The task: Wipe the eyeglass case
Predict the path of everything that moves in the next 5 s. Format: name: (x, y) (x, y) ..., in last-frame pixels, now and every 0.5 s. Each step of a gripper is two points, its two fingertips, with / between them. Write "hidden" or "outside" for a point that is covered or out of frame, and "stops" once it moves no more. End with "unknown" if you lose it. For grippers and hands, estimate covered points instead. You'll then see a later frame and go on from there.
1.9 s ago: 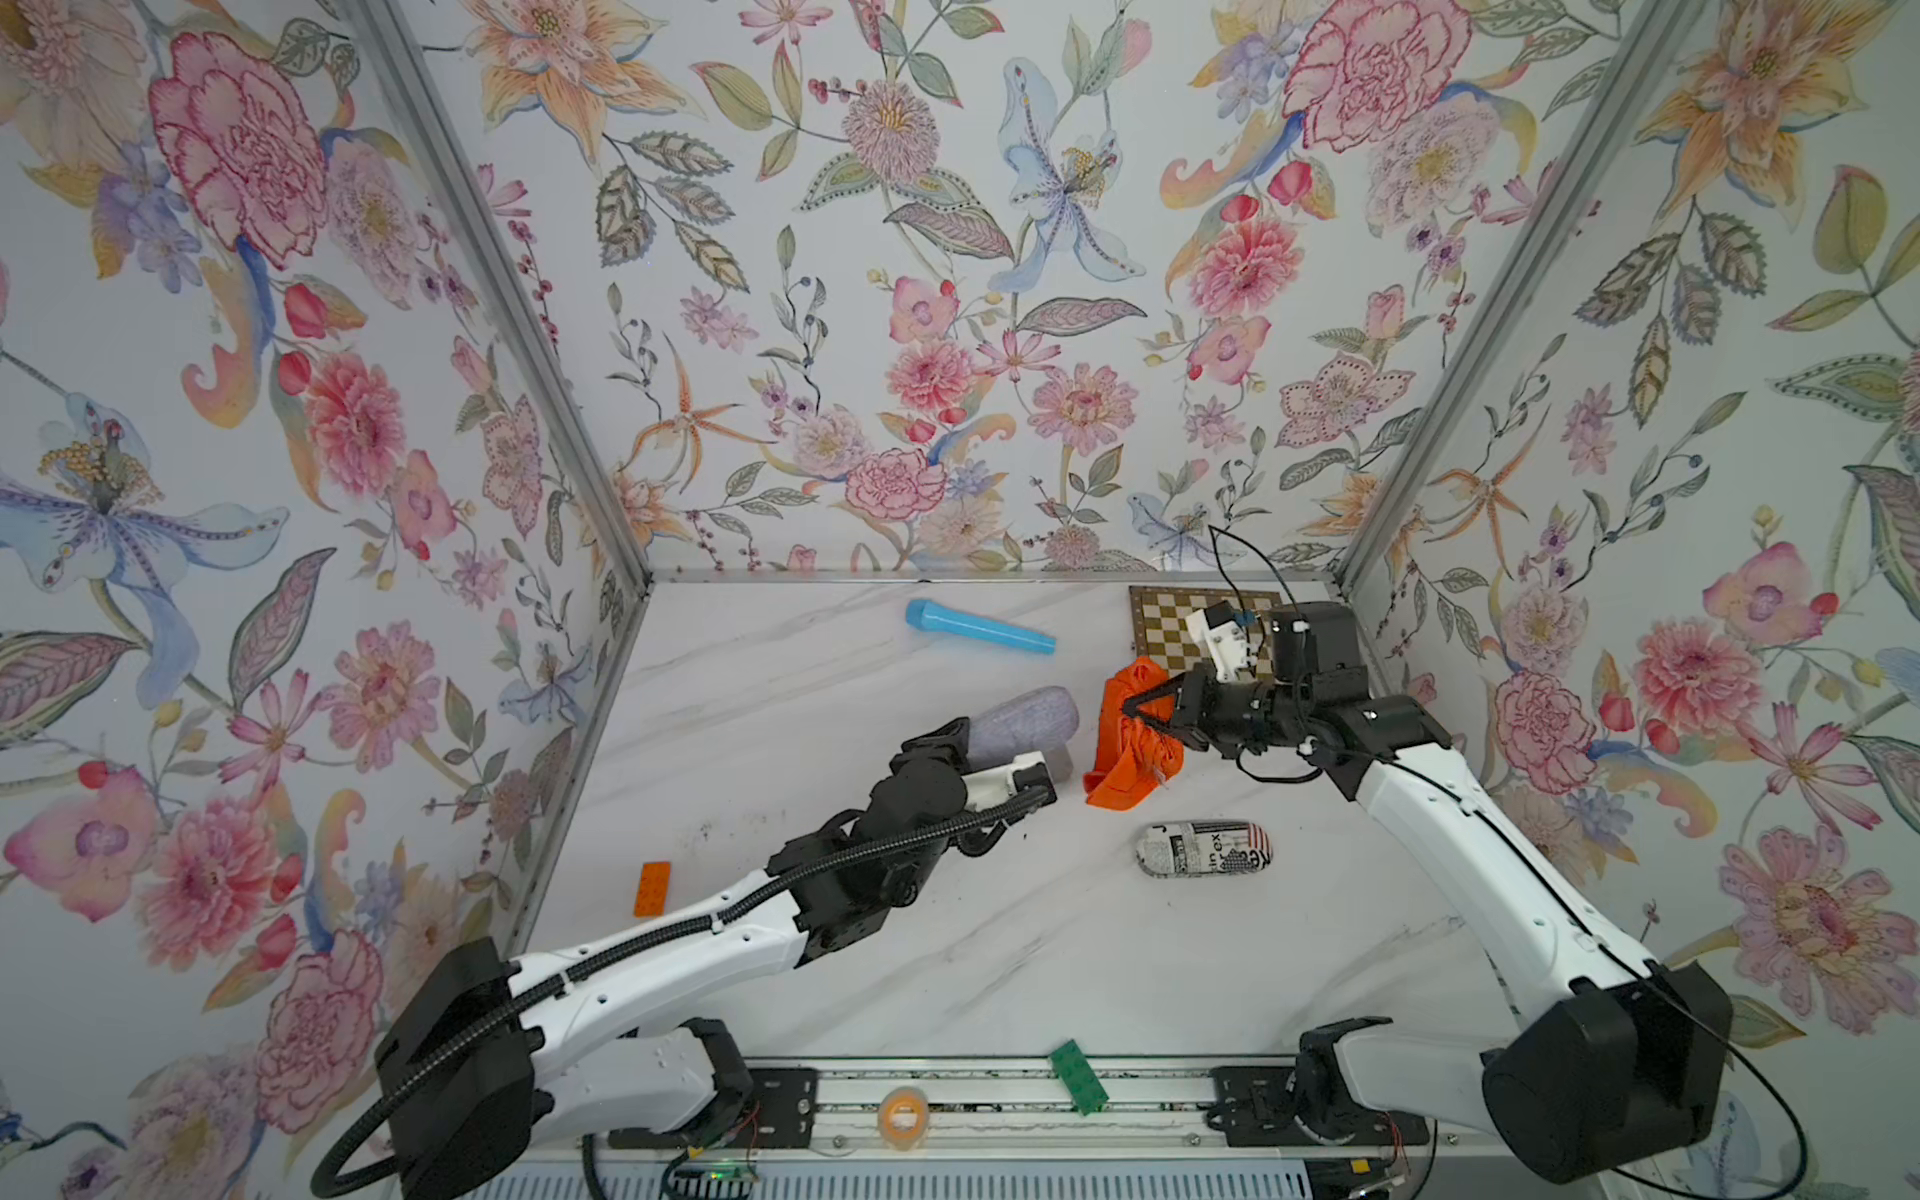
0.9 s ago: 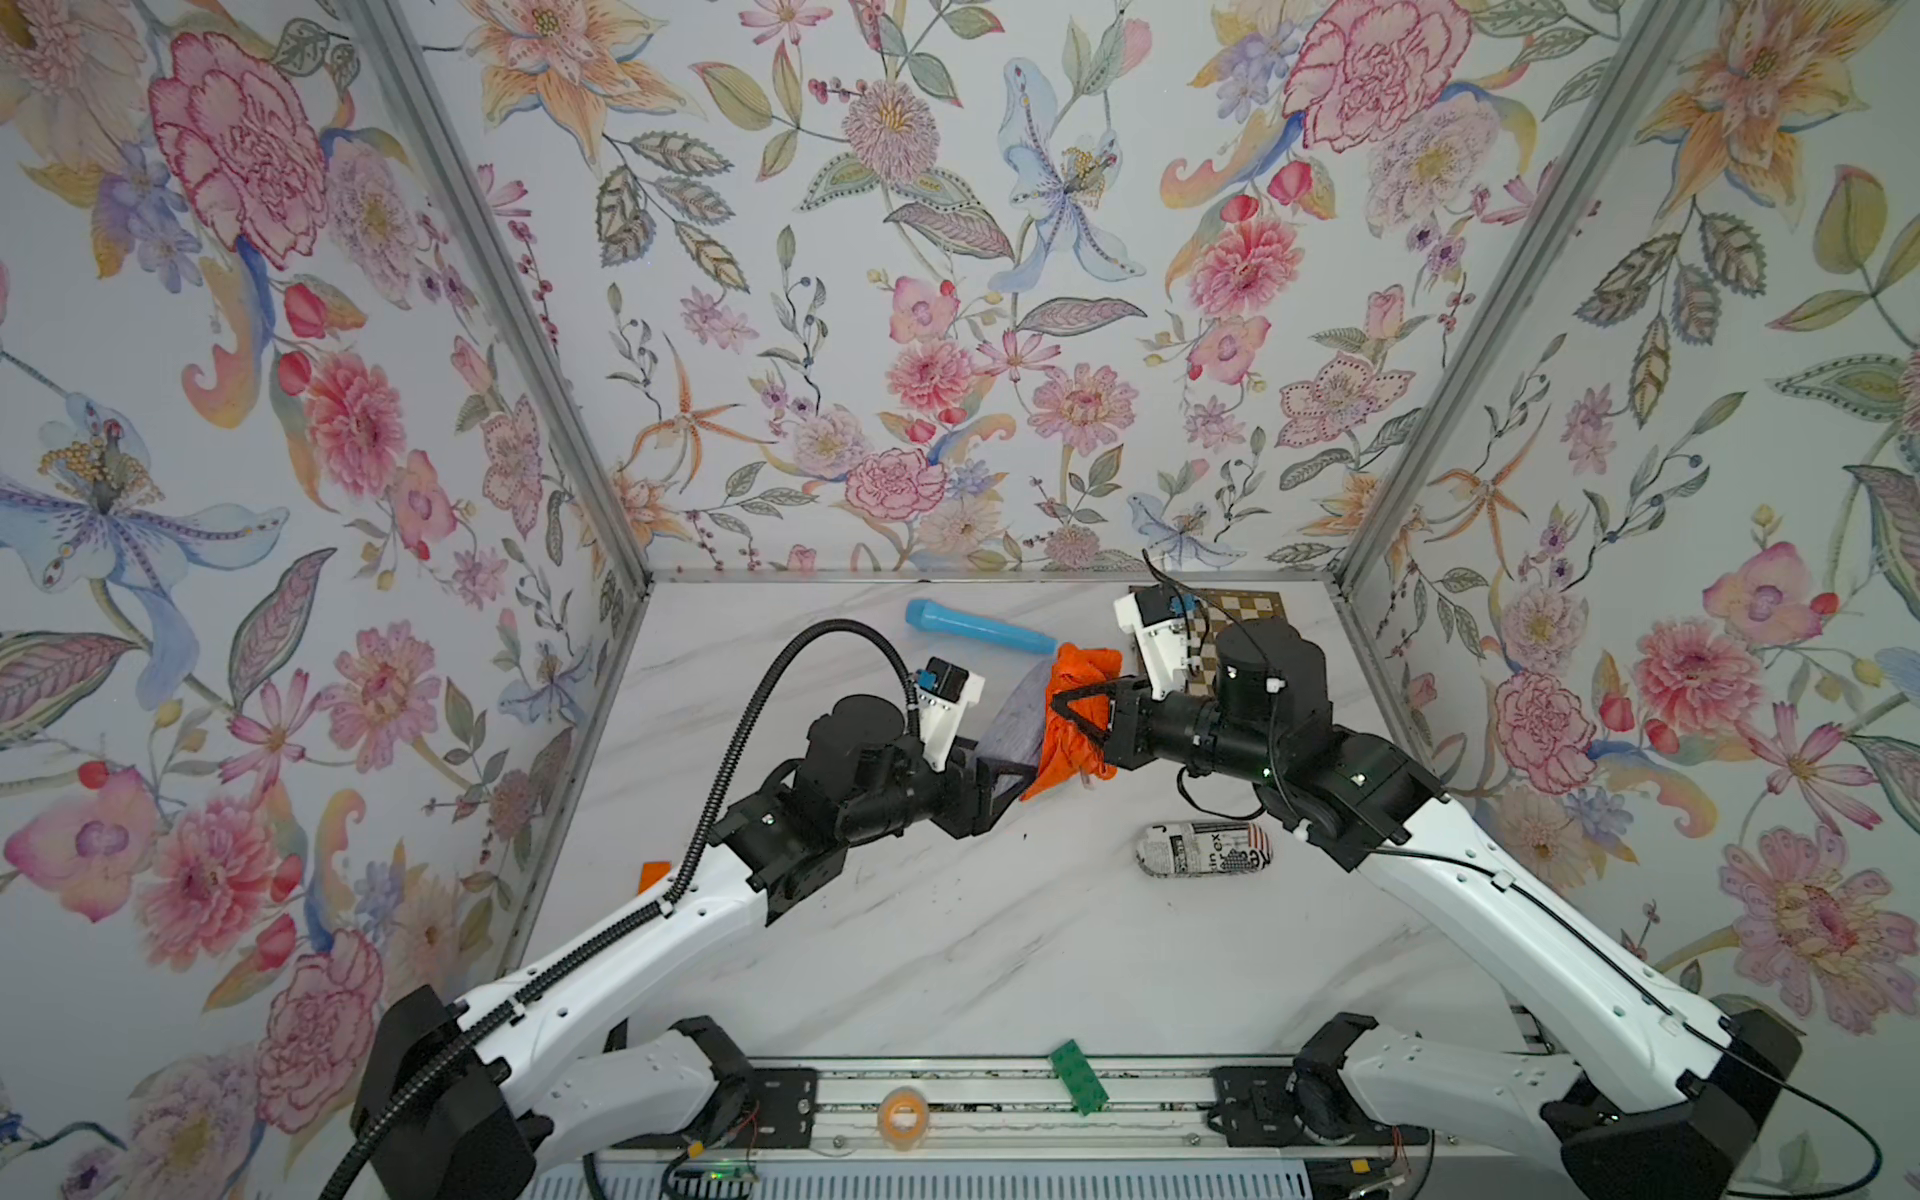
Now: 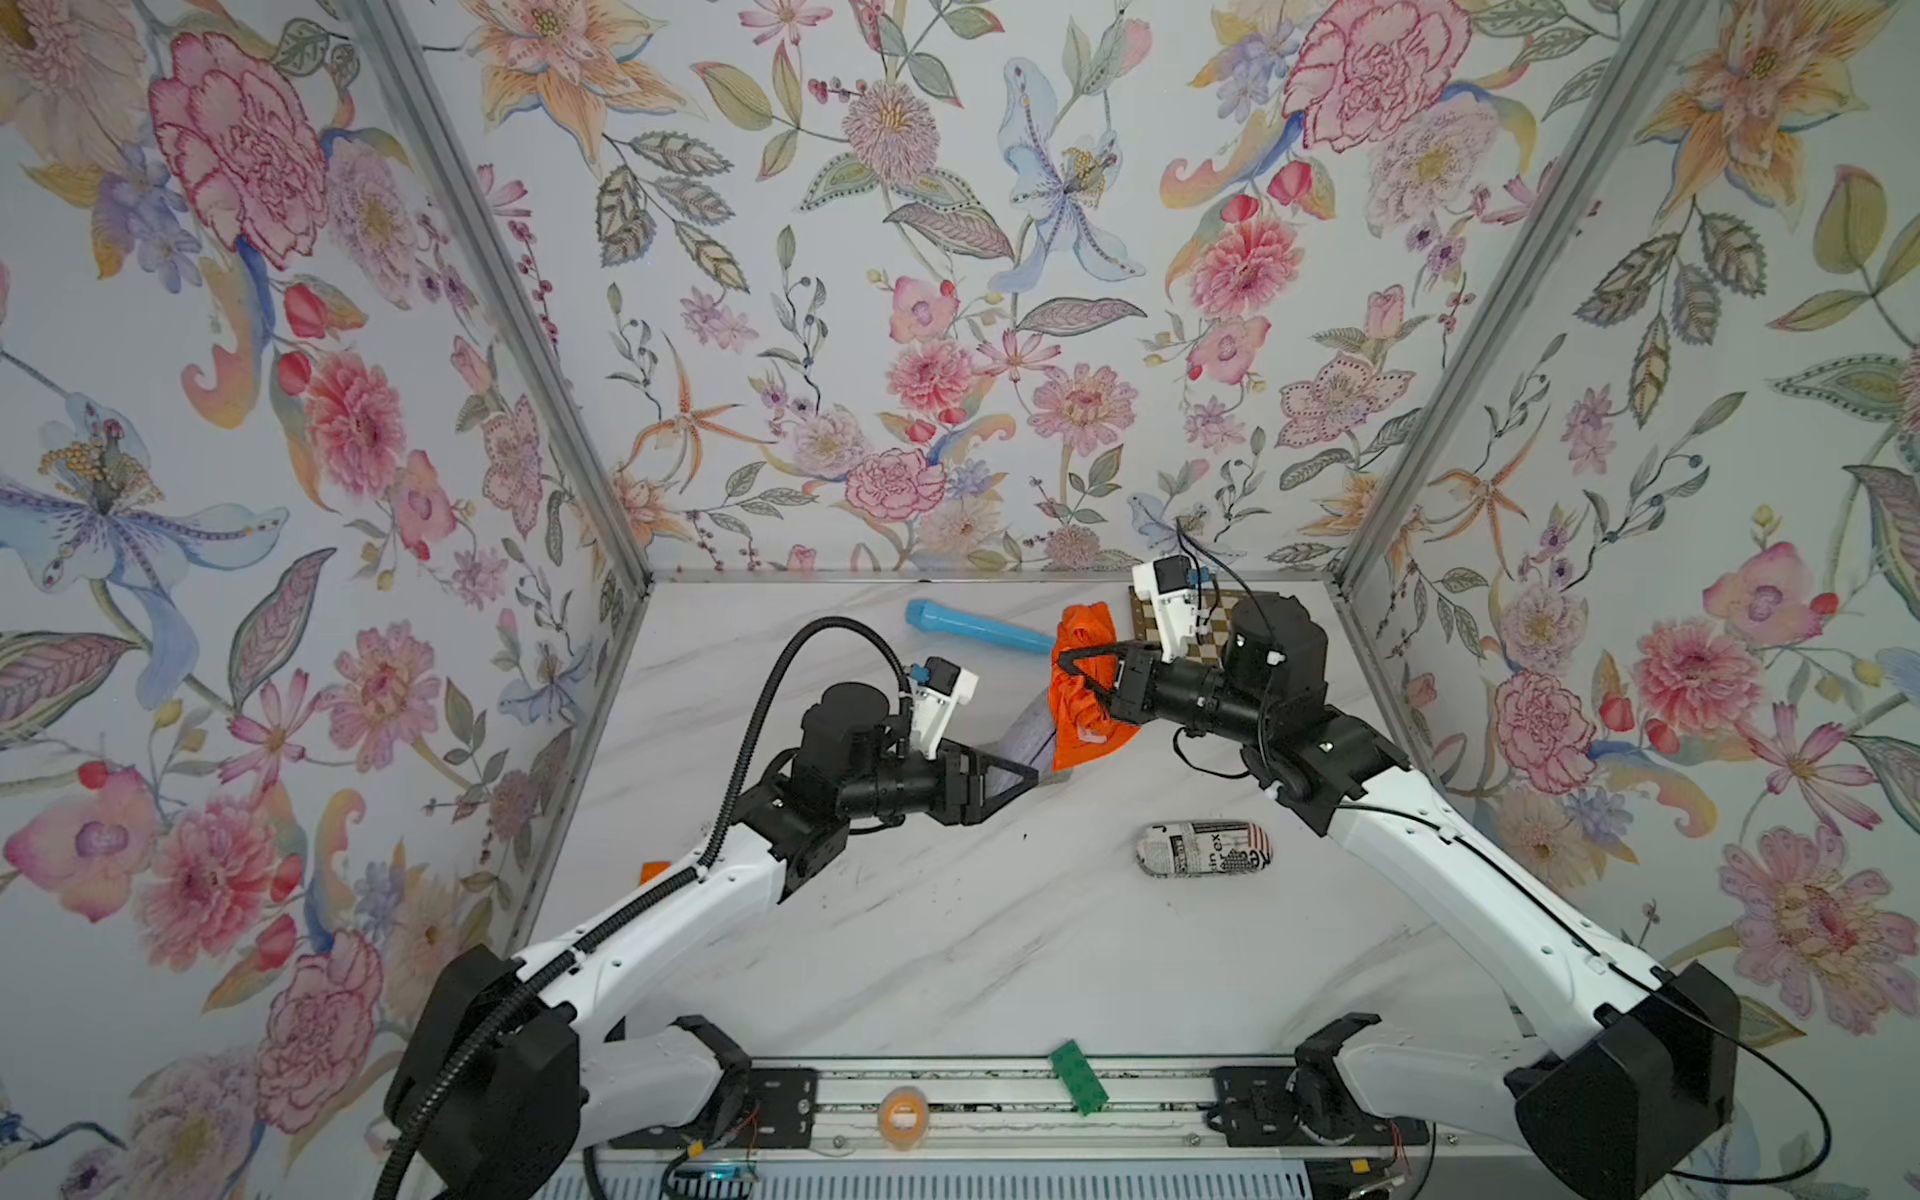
lavender fabric eyeglass case: (1038, 723) (1031, 733) (1024, 743) (1020, 743) (1016, 742) (1018, 741) (1018, 711) (1009, 644) (1011, 663) stops
orange cloth: (1089, 687) (1092, 690) (1095, 693) (1082, 685) (1067, 677) (1076, 679) (1078, 698) (1036, 716) (1047, 673) (1049, 688) (1076, 633)
robot's left gripper: (1010, 767)/(1037, 778) (1003, 741)/(1031, 758) (986, 761)/(1014, 792) (991, 766)/(1019, 802) (988, 763)/(1016, 800) (965, 746)/(995, 776) (956, 710)/(987, 733) (999, 680)/(1017, 690) (1004, 702)/(1018, 709) (1006, 725)/(1014, 729) (1016, 720)/(1019, 725)
robot's right gripper: (1060, 659)/(1062, 659) (1143, 637)/(1145, 638) (1084, 672)/(1085, 673) (1066, 668)/(1066, 669) (1051, 670)/(1051, 671) (1058, 671)/(1058, 672) (1139, 651)/(1139, 652) (1041, 688)/(1041, 687) (1020, 671)/(1021, 670) (1058, 620)/(1059, 619) (1071, 626)/(1071, 624)

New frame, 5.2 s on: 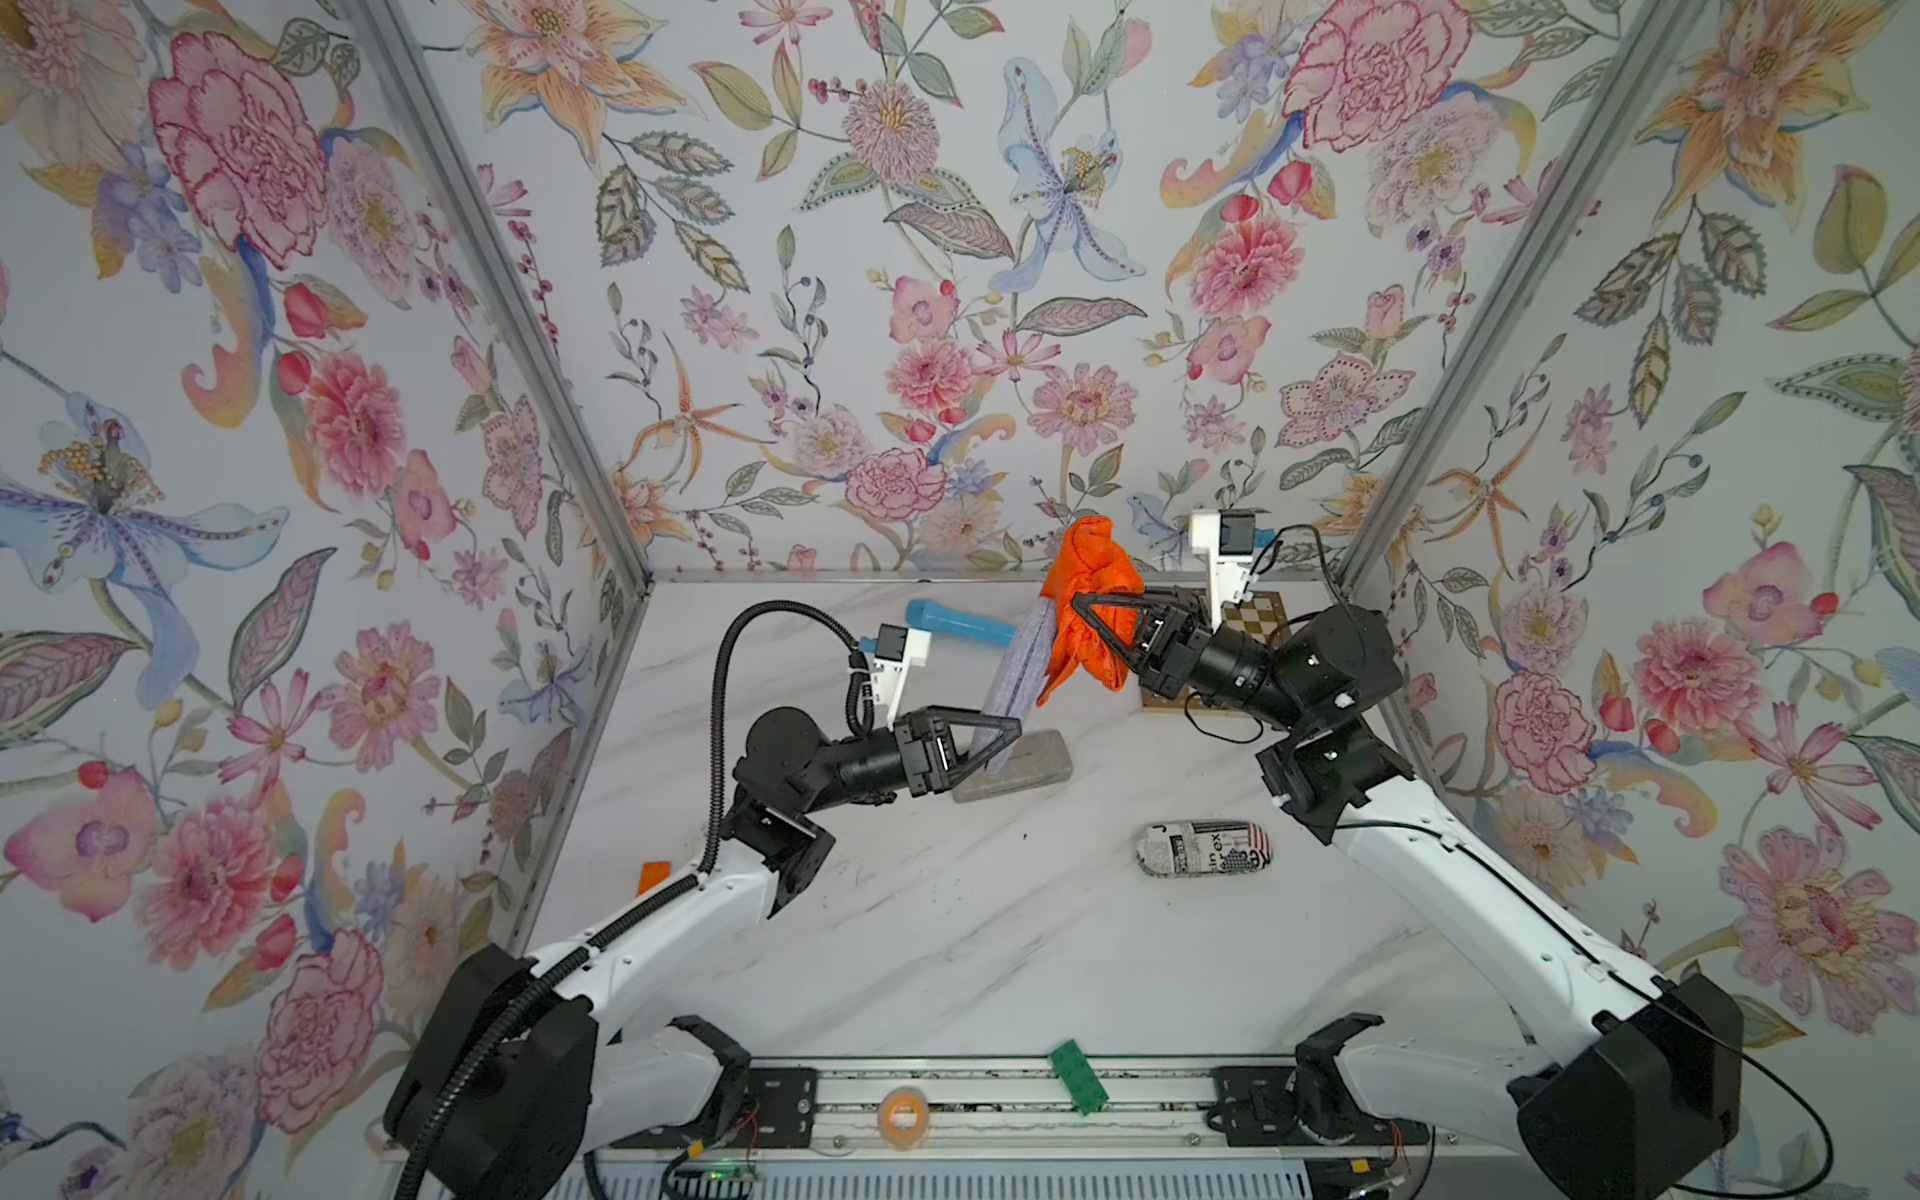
lavender fabric eyeglass case: (1020, 675) (996, 648) (979, 632) (969, 627) (1002, 720) (981, 822) (983, 851) (987, 876) hidden hidden (1005, 912)
orange cloth: (1089, 603) (1035, 684) (1025, 690) (1017, 675) (1047, 609) (1098, 687) (1107, 718) (1114, 742) (1125, 750) (1143, 762) (1146, 744)
robot's left gripper: (1015, 723)/(1019, 728) (1002, 695)/(1007, 699) (987, 678)/(995, 683) (981, 673)/(991, 674) (994, 764)/(1011, 766) (954, 870)/(996, 868) (944, 915)/(992, 914) (964, 933)/(1013, 928) (980, 953)/(1047, 945) (1030, 965)/(1097, 959) (1013, 846)/(1087, 883)
robot's right gripper: (1074, 603)/(1074, 602) (1012, 691)/(1012, 690) (1006, 703)/(1006, 702) (1005, 669)/(1004, 668) (1043, 601)/(1043, 600) (1098, 670)/(1098, 669) (1098, 705)/(1100, 705) (1112, 720)/(1113, 720) (1123, 732)/(1124, 732) (1141, 741)/(1142, 741) (1142, 719)/(1144, 720)

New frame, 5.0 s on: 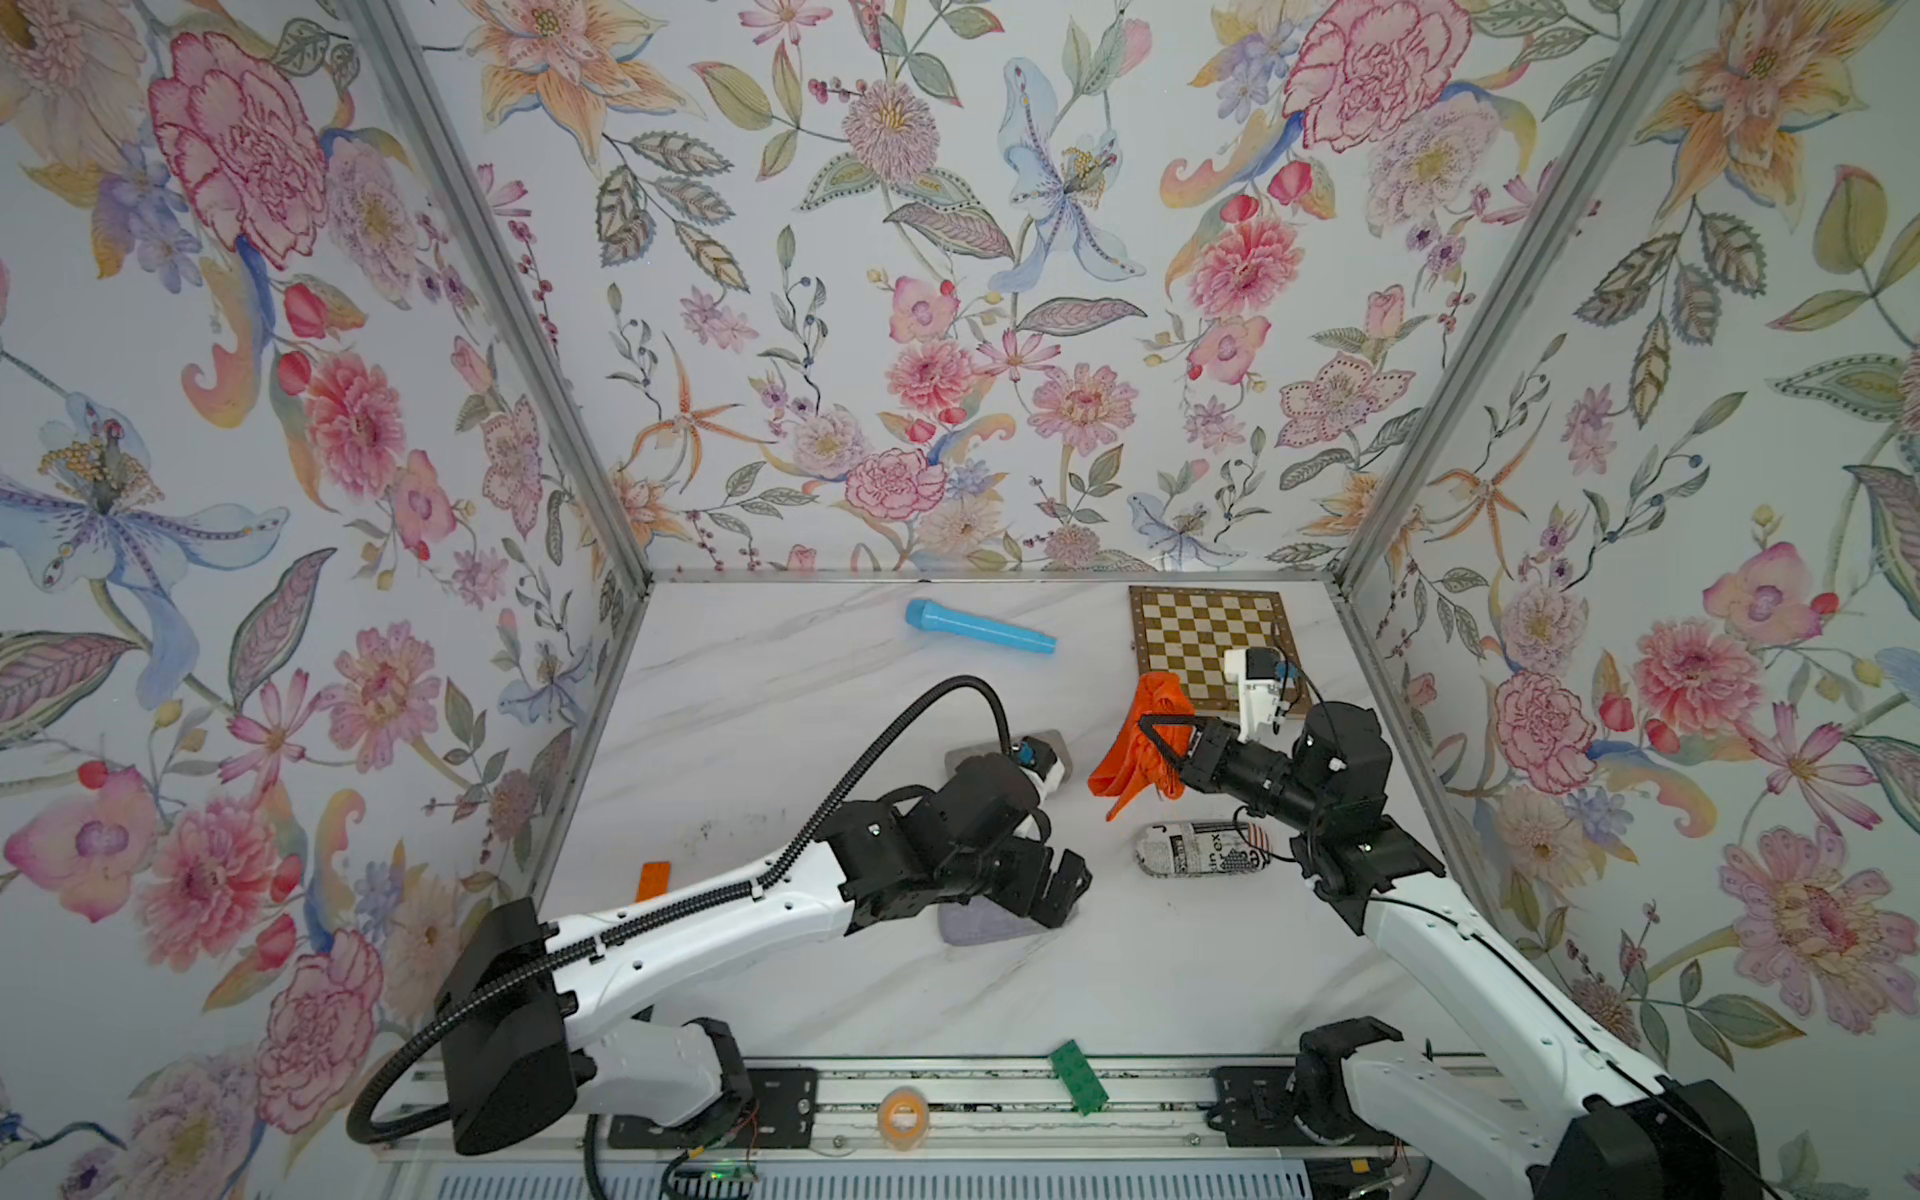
lavender fabric eyeglass case: (1005, 912) (1010, 907) (1011, 912) (1011, 912) (1011, 903) (1019, 861) (1023, 826) (1015, 821) stops
orange cloth: (1146, 744) (1141, 739) (1140, 741) (1131, 747) (1143, 753) (1069, 809) (1062, 780) (1023, 813) stops
robot's left gripper: (1013, 845)/(1087, 883) (946, 849)/(980, 921) (976, 861)/(996, 937) (981, 874)/(995, 947) (986, 880)/(997, 929) (1008, 833)/(1031, 881) (1006, 808)/(1033, 855) (998, 808)/(1026, 855) (991, 808)/(1019, 854) stops
robot's right gripper: (1142, 719)/(1144, 719) (1140, 707)/(1142, 708) (1136, 710)/(1137, 711) (1130, 717)/(1131, 717) (1136, 721)/(1137, 722) (1056, 794)/(1057, 795) (1058, 761)/(1059, 762) (1031, 790)/(1032, 791) (1016, 798)/(1017, 799) (996, 808)/(997, 809) (987, 790)/(988, 791)

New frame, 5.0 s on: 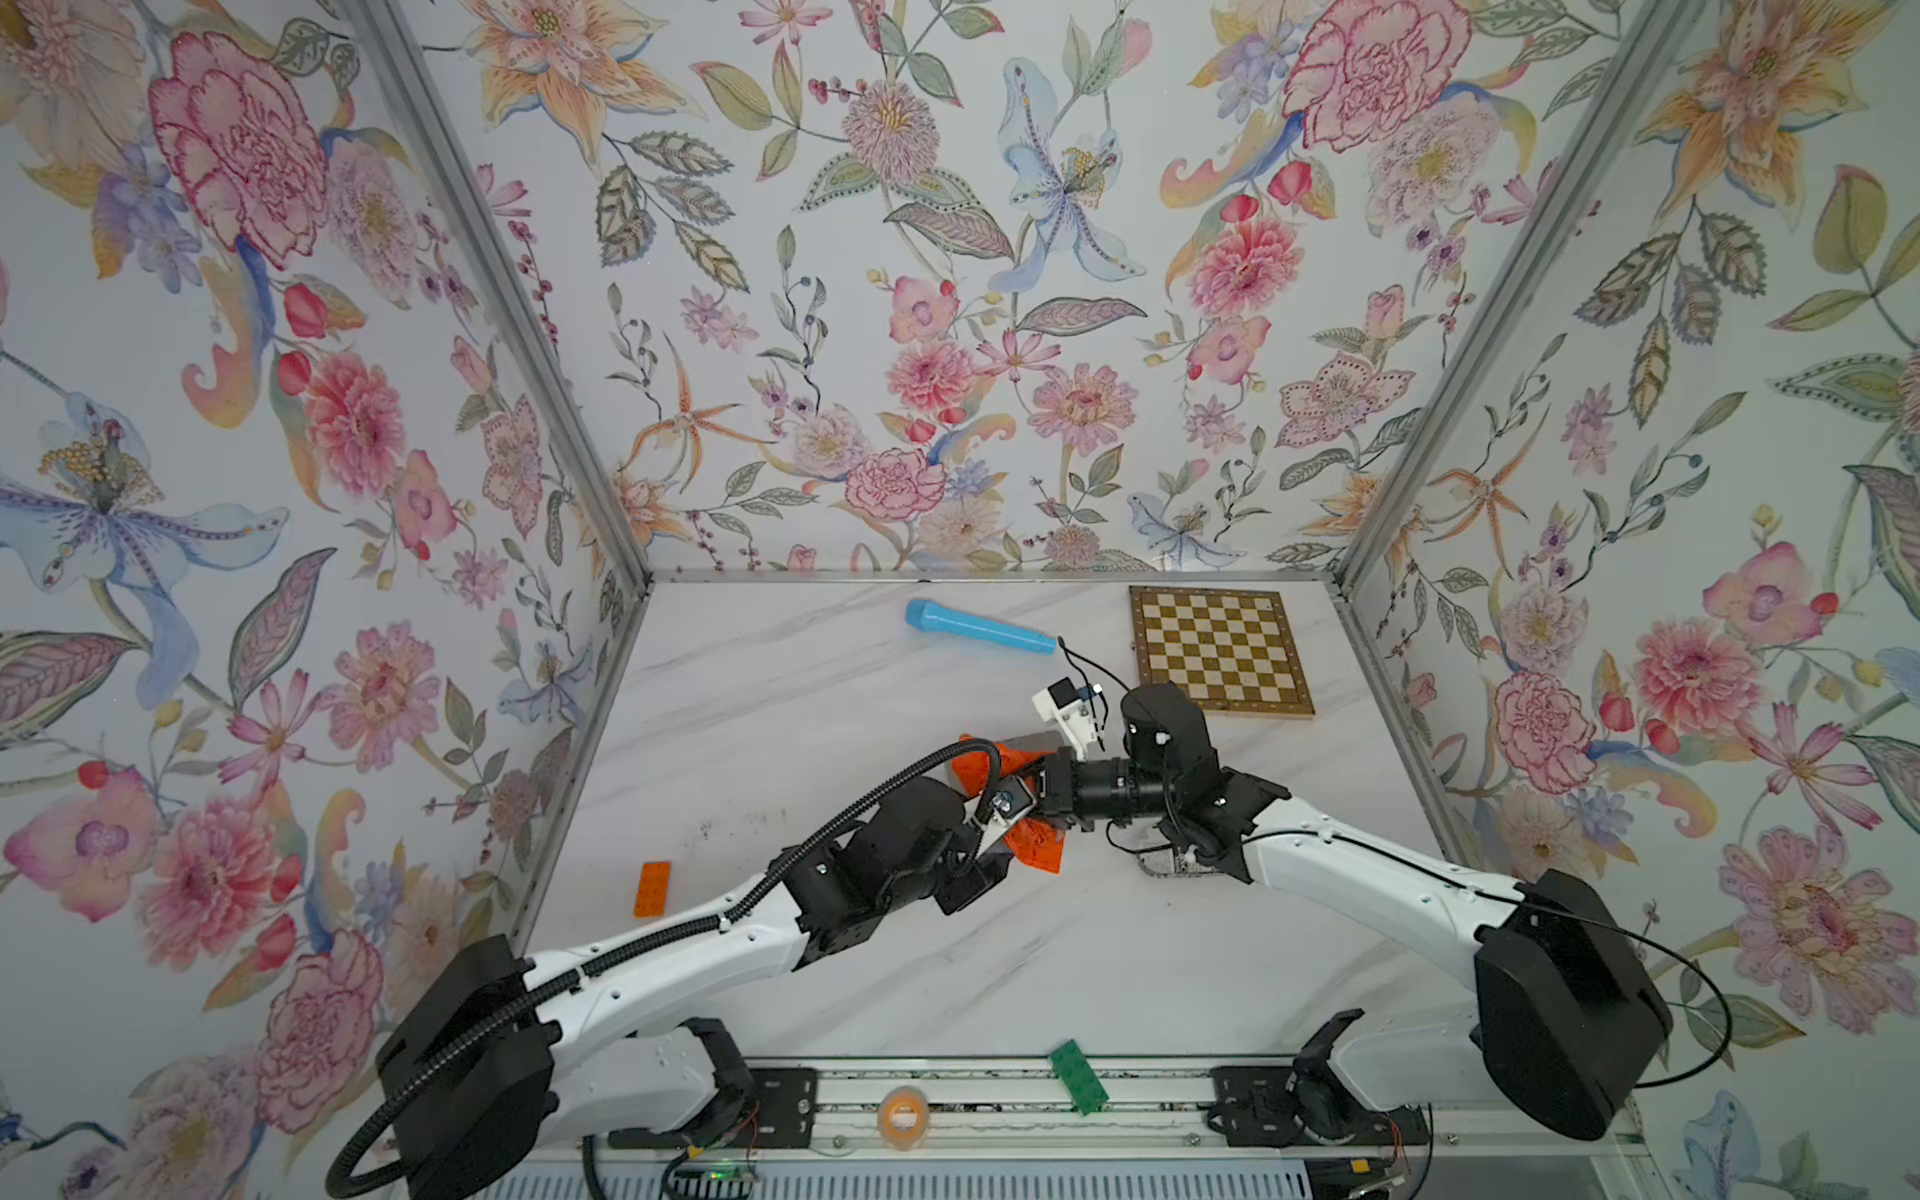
lavender fabric eyeglass case: (1002, 819) (999, 819) (1034, 799) (1050, 808) (1043, 815) (1041, 816) (1036, 814) (1019, 776) (999, 729) (1002, 738) (992, 748)
orange cloth: (1011, 807) (999, 798) (1110, 741) (1045, 763) (1037, 773) (1048, 779) (1050, 780) (1085, 775) (1128, 768) (1047, 777) (1027, 809)
robot's left gripper: (981, 808)/(1011, 854) (979, 814)/(1008, 860) (995, 786)/(1024, 836) (1021, 781)/(1027, 827) (1013, 787)/(1014, 831) (1008, 788)/(1010, 833) (999, 788)/(1002, 833) (1000, 792)/(1002, 838) (956, 732)/(994, 775) (982, 757)/(1020, 784) (969, 773)/(1008, 798)
robot's right gripper: (987, 790)/(988, 791) (976, 787)/(977, 788) (1115, 702)/(1117, 704) (1028, 720)/(1030, 721) (1037, 760)/(1039, 761) (1046, 761)/(1047, 762) (1030, 768)/(1031, 769) (1063, 772)/(1065, 773) (1119, 747)/(1120, 747) (1039, 748)/(1040, 748) (1008, 788)/(1010, 788)

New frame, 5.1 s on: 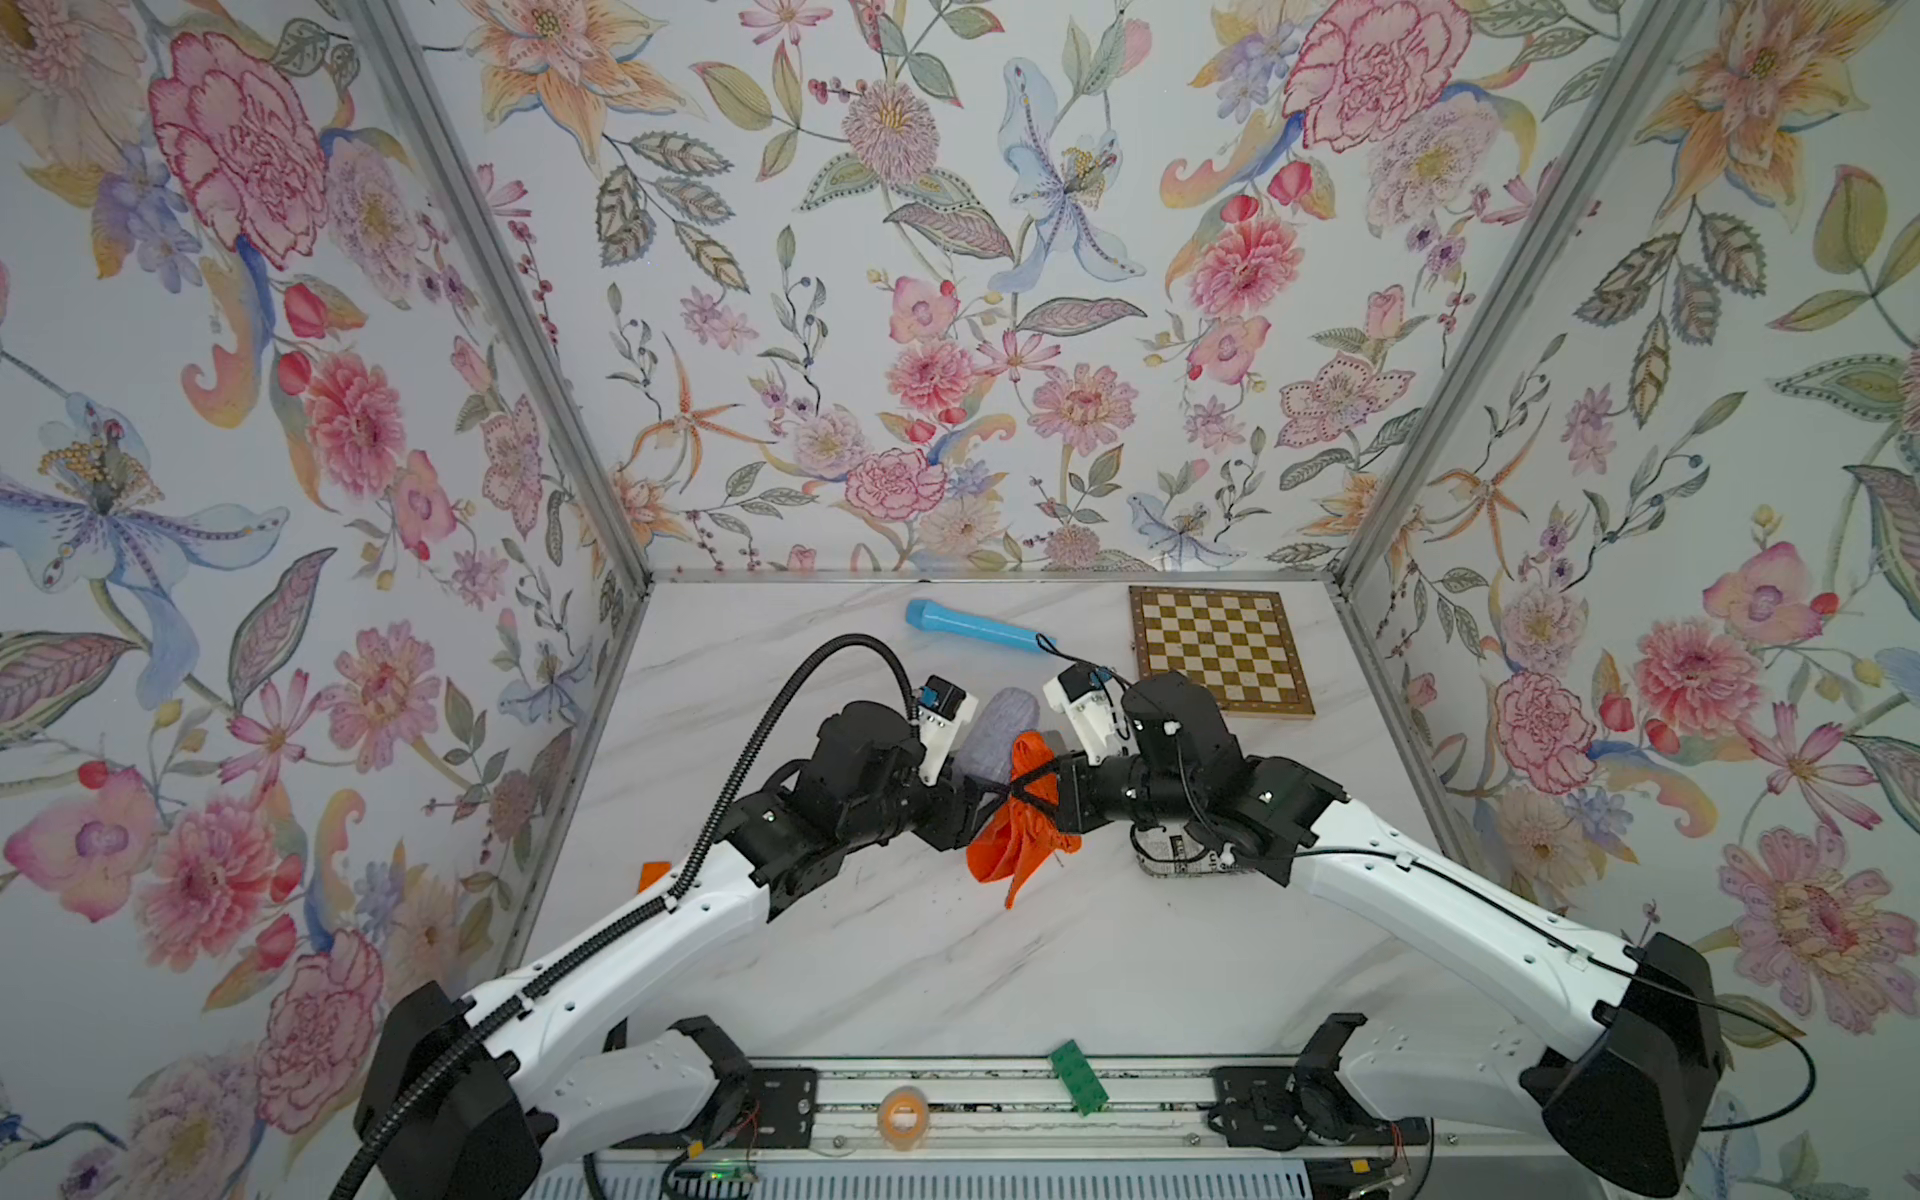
lavender fabric eyeglass case: (990, 750) (999, 726) (1001, 732) (999, 736) (1008, 752) (1011, 757) (1007, 749) (999, 736) (985, 721) (982, 738) (998, 789)
orange cloth: (1023, 816) (1038, 786) (1039, 779) (1036, 766) (1069, 712) (1087, 674) (1073, 676) (1059, 683) (1043, 706) (1036, 733) (1065, 656)
robot's left gripper: (969, 772)/(1008, 796) (977, 749)/(1017, 774) (986, 754)/(1025, 778) (974, 761)/(1013, 783) (980, 776)/(1016, 800) (981, 755)/(1007, 772) (1010, 743)/(1025, 758) (994, 744)/(1012, 754) (988, 753)/(1005, 761) (984, 745)/(999, 749) (977, 800)/(1002, 818)
robot's right gripper: (1009, 785)/(1012, 785) (1025, 757)/(1027, 757) (1030, 751)/(1032, 750) (1002, 747)/(1004, 747) (1055, 667)/(1056, 667) (1119, 688)/(1121, 687) (1055, 687)/(1055, 686) (1023, 737)/(1023, 736) (1029, 680)/(1030, 679) (1010, 743)/(1011, 741) (1069, 637)/(1070, 636)

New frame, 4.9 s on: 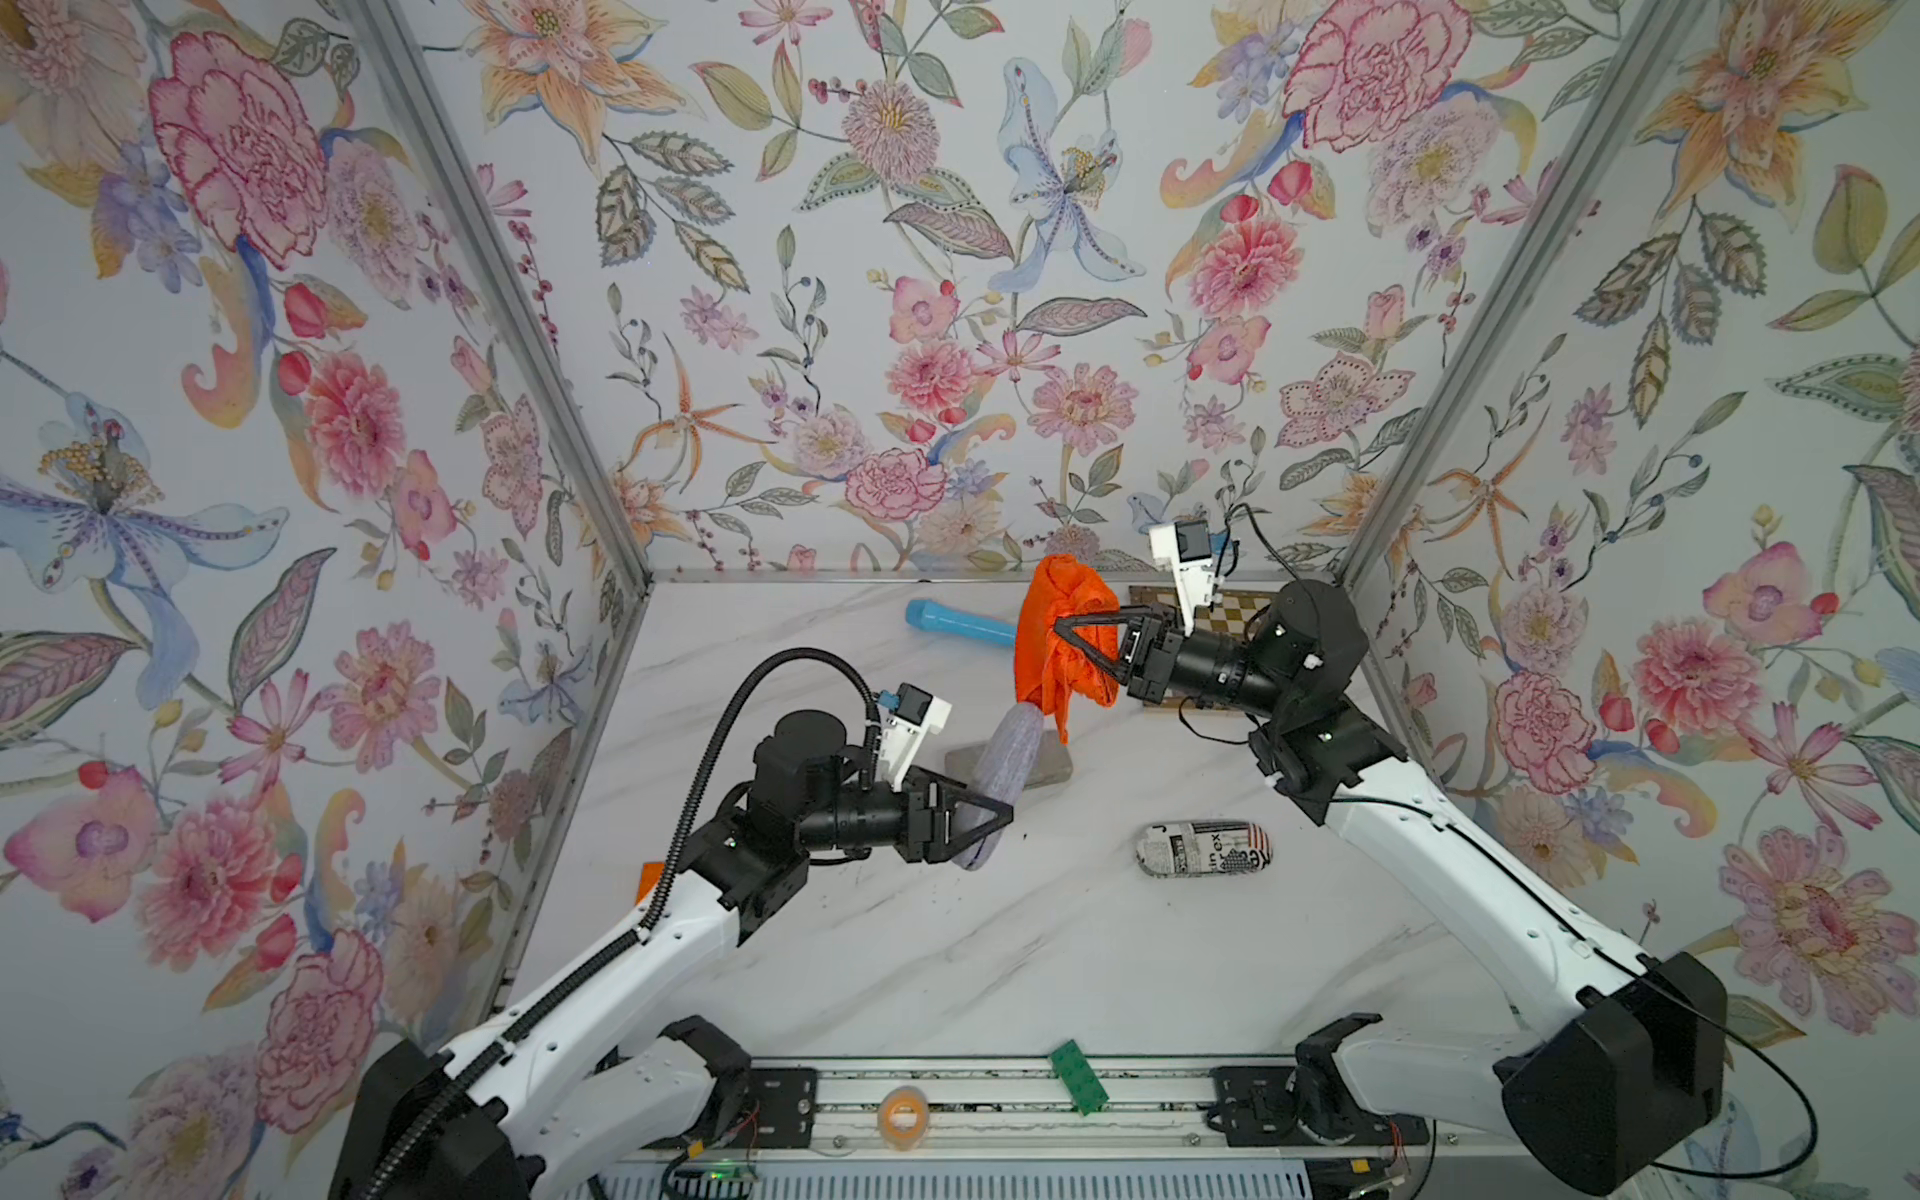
lavender fabric eyeglass case: (999, 786) (994, 796) (983, 786) (975, 783) (962, 770) (954, 755) (944, 745) (955, 779) (957, 800) (973, 814) (975, 819)
orange cloth: (1065, 639) (1060, 710) (1037, 716) (1023, 714) (1026, 711) (1024, 716) (1019, 727) (1027, 749) (1029, 763) stops
robot's left gripper: (987, 798)/(1009, 811) (987, 812)/(1014, 839) (960, 799)/(992, 836) (951, 794)/(983, 831) (930, 776)/(966, 811) (957, 795)/(990, 834) (921, 761)/(959, 794) (929, 782)/(966, 822) (922, 796)/(955, 841) (933, 807)/(962, 856) (937, 813)/(963, 859)
robot's right gripper: (1058, 627)/(1058, 626) (1041, 705)/(1042, 705) (1023, 707)/(1024, 707) (1006, 714)/(1006, 713) (1014, 699)/(1014, 699) (1014, 708)/(1014, 708) (1014, 716)/(1014, 717) (1013, 734)/(1013, 734) (1017, 749)/(1017, 749) (1011, 742)/(1011, 742) (1022, 752)/(1022, 752)

